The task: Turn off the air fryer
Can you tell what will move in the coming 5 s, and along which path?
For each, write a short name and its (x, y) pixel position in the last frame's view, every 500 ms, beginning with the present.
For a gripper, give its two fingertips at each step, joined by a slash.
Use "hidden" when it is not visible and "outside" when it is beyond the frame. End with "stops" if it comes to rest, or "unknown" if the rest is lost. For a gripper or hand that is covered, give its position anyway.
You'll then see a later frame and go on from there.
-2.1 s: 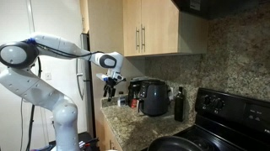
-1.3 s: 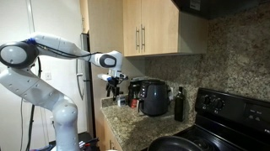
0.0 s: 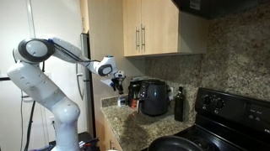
gripper: (121, 94)/(115, 91) (123, 94)/(118, 91) (129, 92)/(124, 89) (129, 94)/(125, 91) (131, 98)/(127, 94) (133, 94)/(129, 90) (128, 93)/(124, 89) (129, 93)/(125, 88) (129, 93)/(126, 88) (133, 94)/(131, 88) (132, 94)/(130, 89)

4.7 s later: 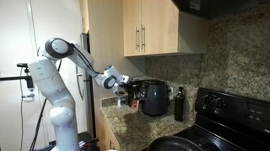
gripper: (133, 94)/(130, 88) (133, 94)/(130, 89) (133, 94)/(130, 88) (131, 94)/(129, 88) (120, 89)/(120, 84) (121, 89)/(121, 84) (128, 92)/(129, 87) (132, 93)/(131, 89) (133, 95)/(132, 90) (137, 94)/(136, 89) (137, 94)/(136, 89)

